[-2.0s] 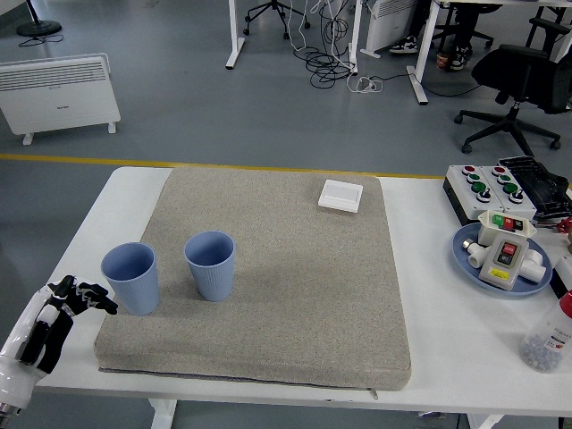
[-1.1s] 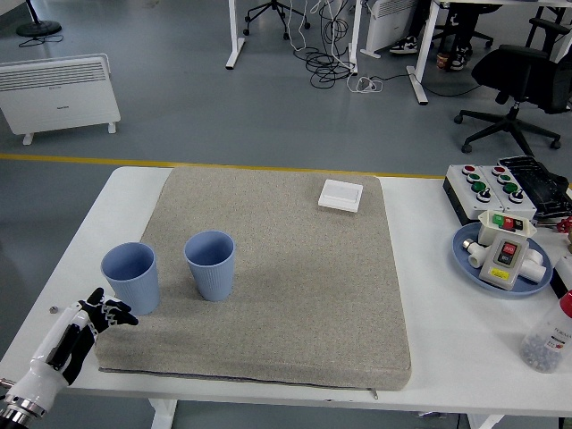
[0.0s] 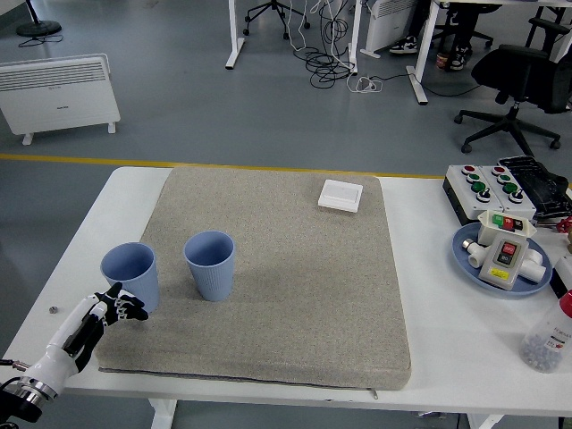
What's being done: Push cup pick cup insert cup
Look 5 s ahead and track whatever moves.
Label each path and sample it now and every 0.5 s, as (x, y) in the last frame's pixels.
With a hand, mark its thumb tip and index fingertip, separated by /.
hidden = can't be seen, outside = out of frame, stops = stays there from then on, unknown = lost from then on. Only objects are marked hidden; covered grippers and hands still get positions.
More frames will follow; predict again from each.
blue ribbed cup: (132, 278) (133, 275) (133, 272) (135, 271) (139, 266) (142, 259) (144, 254) (146, 250) (149, 246) (150, 242) (153, 237)
black and white robot hand: (119, 285)/(142, 304) (118, 282)/(140, 302) (120, 281)/(142, 300) (124, 281)/(145, 300) (130, 276)/(151, 296) (136, 267)/(155, 288) (137, 262)/(155, 282) (141, 257)/(159, 279) (146, 254)/(163, 275) (146, 249)/(162, 270) (148, 242)/(164, 264)

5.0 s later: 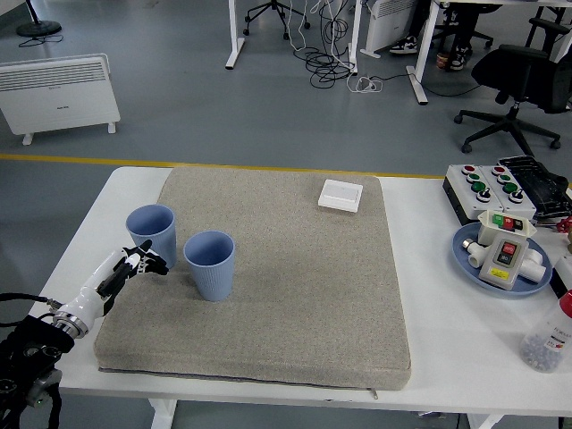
black and white robot hand: (148, 242)/(164, 264) (148, 240)/(165, 260) (144, 235)/(162, 256) (124, 233)/(144, 253) (78, 169)/(102, 189) (209, 233)/(209, 189) (233, 273)/(240, 214) (230, 282)/(237, 225) (224, 287)/(238, 240) (217, 280)/(231, 248) (218, 283)/(232, 251)

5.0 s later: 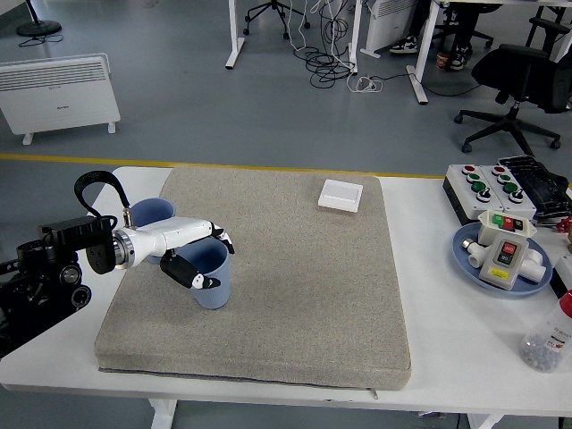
blue ribbed cup: (206, 272) (208, 223) (171, 176) (147, 174) (142, 184) (140, 188) (137, 188) (152, 223) stops
black and white robot hand: (218, 283)/(232, 251) (222, 235)/(237, 200) (188, 186)/(199, 153) (165, 182)/(172, 152) (159, 191)/(165, 162) (157, 193)/(163, 165) (154, 193)/(159, 164) (176, 187)/(167, 160) (185, 154)/(176, 120) (122, 91)/(133, 90) outside

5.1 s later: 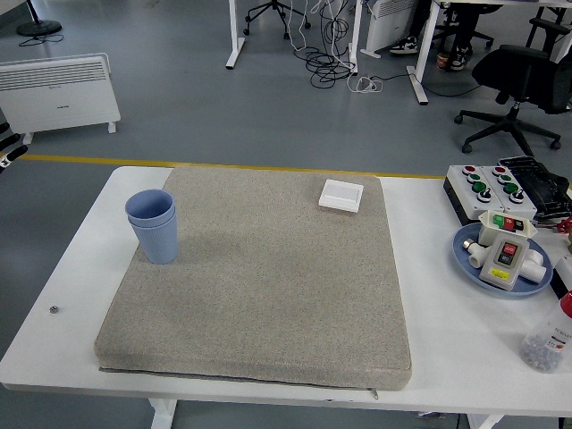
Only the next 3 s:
black and white robot hand: outside outside outside (0, 263)/(22, 222) (0, 268)/(30, 225) (0, 272)/(32, 228) (0, 274)/(32, 231)

